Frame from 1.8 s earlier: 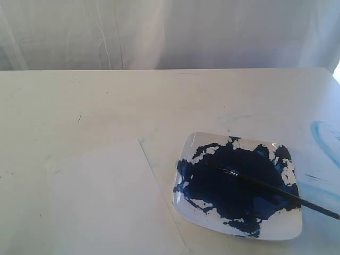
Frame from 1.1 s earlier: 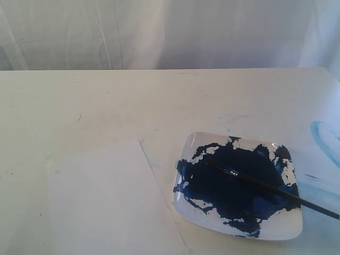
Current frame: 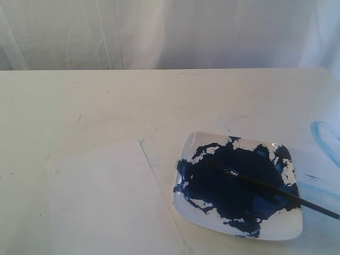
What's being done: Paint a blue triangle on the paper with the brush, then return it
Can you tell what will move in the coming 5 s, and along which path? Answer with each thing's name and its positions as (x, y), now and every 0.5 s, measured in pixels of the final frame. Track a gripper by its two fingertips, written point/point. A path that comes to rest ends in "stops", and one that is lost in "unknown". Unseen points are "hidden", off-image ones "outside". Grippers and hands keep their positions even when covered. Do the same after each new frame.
robot's right gripper: outside outside (312, 190)/(313, 191) (315, 167)/(327, 196) (317, 188)/(322, 216) (318, 189)/(321, 216) (318, 189)/(321, 215) (319, 191)/(322, 216) (317, 187)/(320, 211) (312, 181)/(314, 202) (313, 181)/(314, 202)

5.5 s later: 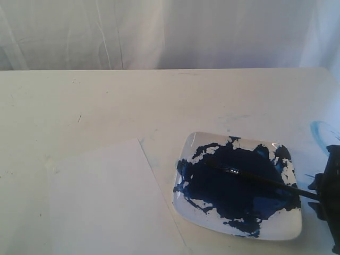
black paintbrush: (273, 183) (271, 188) (275, 173) (265, 138) (255, 104) (245, 69) (235, 76) (230, 84) (232, 97) (229, 88) (230, 83)
robot's right gripper: (312, 187)/(313, 204) (314, 189)/(314, 196) (318, 176)/(318, 183) outside (301, 14)/(308, 16) (233, 35)/(240, 31) (220, 81)/(226, 78) (227, 70)/(233, 68) (228, 72)/(235, 70) (224, 66)/(230, 65) (230, 73)/(236, 71)

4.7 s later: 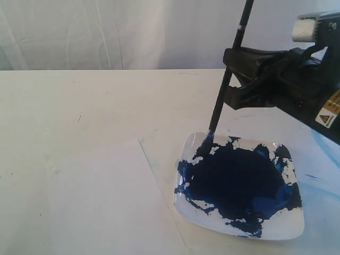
black paintbrush: (226, 79) (232, 87) (237, 104) (231, 102) (250, 99) (248, 94) (248, 90) stops
robot's left gripper: outside outside outside outside outside outside outside (30, 138)/(32, 138) (66, 175)/(67, 175) (65, 181)/(66, 181) (65, 181)/(66, 181)
robot's right gripper: (226, 56)/(233, 54) (229, 69)/(235, 68) (232, 86)/(238, 83) (226, 83)/(233, 81) (244, 81)/(251, 78) (243, 74)/(250, 72) stops

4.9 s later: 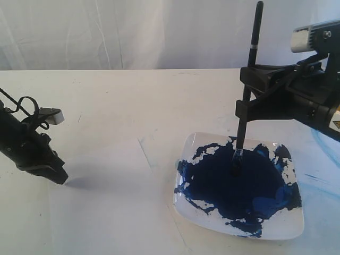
black paintbrush: (247, 90) (247, 87) (213, 90) (158, 98) (103, 105) (75, 115) (70, 125) (75, 133) (84, 131) (104, 118) (111, 104)
robot's right gripper: (243, 72)/(250, 70) (242, 70)/(249, 68) (229, 49)/(236, 46) (153, 55)/(159, 51) (82, 83)/(88, 79) (59, 109)/(65, 103) (58, 117)/(63, 112) (65, 124)/(69, 118) (71, 123)/(75, 117) (96, 108)/(101, 103) (103, 99)/(107, 94)

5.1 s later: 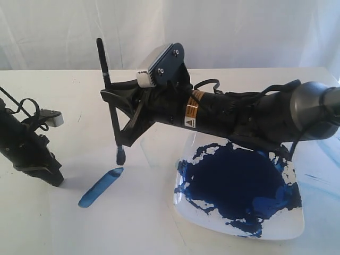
black paintbrush: (112, 101) (107, 95) (106, 92) (108, 91) (108, 97) (107, 106) (110, 113) (112, 117) (115, 121) (120, 126) (125, 128)
robot's right gripper: (102, 92)/(106, 87) (93, 83)/(97, 77) (94, 90)/(99, 84) (99, 83)/(104, 79) (98, 86)/(103, 81) (99, 99)/(104, 94) (101, 104)/(106, 100) (100, 111)/(104, 107) (109, 109)/(113, 105) (111, 120)/(115, 115) (118, 125)/(122, 120)

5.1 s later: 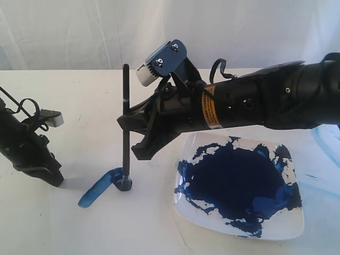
black paintbrush: (126, 129) (128, 127) (134, 130) (132, 126) (131, 121) (129, 116) (135, 122) (135, 122) (119, 127) (102, 131) (88, 137)
robot's right gripper: (118, 125)/(122, 120) (120, 119)/(124, 114) (127, 124)/(131, 119) (126, 116)/(130, 112) (122, 90)/(128, 86) (124, 104)/(129, 101) (130, 112)/(135, 109) (129, 109)/(135, 106) (111, 91)/(117, 88) (92, 113)/(97, 109) (81, 127)/(85, 121)

